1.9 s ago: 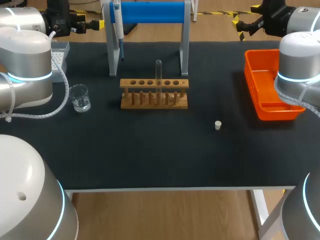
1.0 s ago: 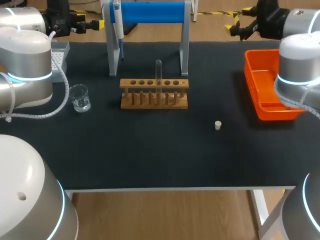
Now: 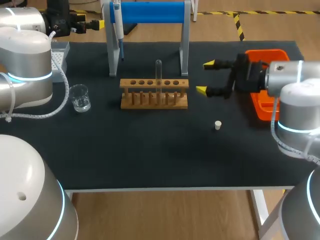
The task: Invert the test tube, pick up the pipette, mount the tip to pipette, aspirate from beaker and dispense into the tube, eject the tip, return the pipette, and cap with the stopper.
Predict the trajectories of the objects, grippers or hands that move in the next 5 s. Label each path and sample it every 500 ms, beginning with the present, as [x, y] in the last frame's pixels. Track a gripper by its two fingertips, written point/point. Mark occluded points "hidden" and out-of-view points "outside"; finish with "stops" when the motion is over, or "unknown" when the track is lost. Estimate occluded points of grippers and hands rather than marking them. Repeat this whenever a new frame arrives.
robot's left gripper: [86, 17]/[103, 22] [87, 17]/[103, 22] [103, 47]/[119, 60] [107, 71]/[123, 86] [109, 73]/[123, 89] stops
robot's right gripper: [195, 88]/[202, 68] [194, 88]/[201, 68] [194, 88]/[201, 68] [194, 88]/[201, 68] [195, 88]/[201, 68] [192, 88]/[198, 68] [183, 87]/[184, 66] [170, 80]/[168, 62] [162, 79]/[158, 62] [157, 79]/[152, 62] [154, 78]/[151, 63]

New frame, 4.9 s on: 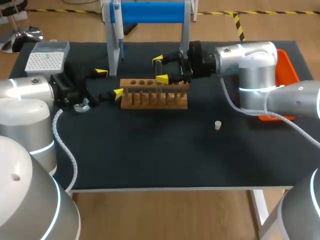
clear glass test tube: [158, 82] [158, 82] [159, 82] [159, 80] [160, 75] [160, 70] [161, 65] [165, 62] [168, 63] [170, 66] [174, 69]
robot's right gripper: [155, 78]/[151, 63] [152, 74]/[151, 66] [152, 72]/[151, 69] [152, 71]/[152, 67] [153, 65]/[152, 61] [153, 58]/[152, 54] [153, 53]/[152, 49] [158, 50]/[158, 46] [161, 47]/[160, 44] [163, 42]/[162, 44] [163, 48]/[163, 51]

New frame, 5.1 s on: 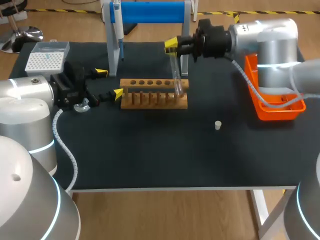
robot's left gripper: [108, 74]/[122, 89] [108, 74]/[122, 89] [108, 74]/[122, 89] [114, 64]/[127, 83] [123, 63]/[132, 89] [122, 55]/[131, 84] [121, 57]/[133, 84] [135, 67]/[140, 88] [158, 68]/[157, 91] [161, 68]/[161, 90] [174, 69]/[171, 91]

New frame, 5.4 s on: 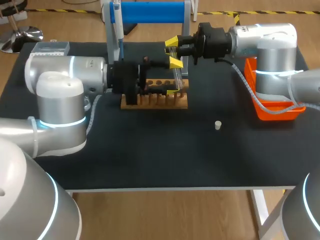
robot's left gripper: [183, 68]/[179, 88] [188, 66]/[184, 86] [189, 72]/[187, 80] [187, 74]/[187, 79] stops
robot's right gripper: [164, 45]/[163, 50] [164, 45]/[163, 50] [164, 45]/[163, 50] [164, 44]/[163, 50] [164, 37]/[163, 57] [193, 42]/[193, 53] [207, 49]/[208, 55] [208, 52]/[211, 55] [211, 76]/[216, 68] [204, 81]/[211, 70] [192, 93]/[198, 77]

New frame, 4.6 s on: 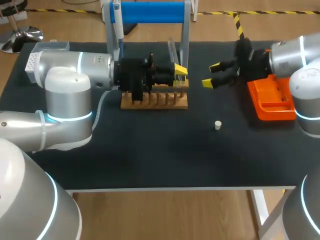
clear glass test tube: [175, 64] [175, 64] [175, 64] [174, 63] [171, 60] [170, 59] [169, 59] [169, 58] [169, 58] [167, 55] [163, 48]
robot's left gripper: [187, 74]/[186, 79] [187, 74]/[186, 79] [187, 74]/[186, 79] [187, 74]/[186, 79] [185, 64]/[184, 70] [182, 56]/[182, 63] [182, 55]/[182, 62] [183, 55]/[182, 62] [183, 55]/[182, 62] [181, 52]/[181, 58] [177, 33]/[177, 38]
robot's right gripper: [202, 83]/[209, 70] [190, 96]/[196, 80] [186, 96]/[193, 81] [186, 96]/[193, 81] [186, 96]/[193, 81] [186, 96]/[193, 81] [187, 96]/[194, 80] [182, 99]/[191, 82] stops

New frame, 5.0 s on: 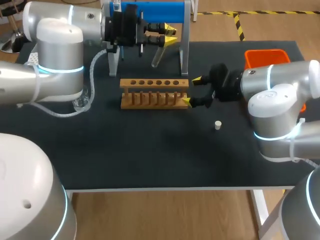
clear glass test tube: [163, 48] [163, 49] [160, 51] [161, 54] [161, 57] [162, 60] [162, 62] [161, 59] [161, 60] [161, 63] [161, 64]
robot's left gripper: [177, 33]/[177, 38] [178, 33]/[178, 39] [171, 35]/[171, 41] [170, 38]/[171, 43] [171, 43]/[172, 48] [172, 46]/[173, 50] [170, 47]/[171, 51] [169, 42]/[170, 47] [170, 44]/[171, 49] [170, 47]/[170, 51] [168, 49]/[170, 53]

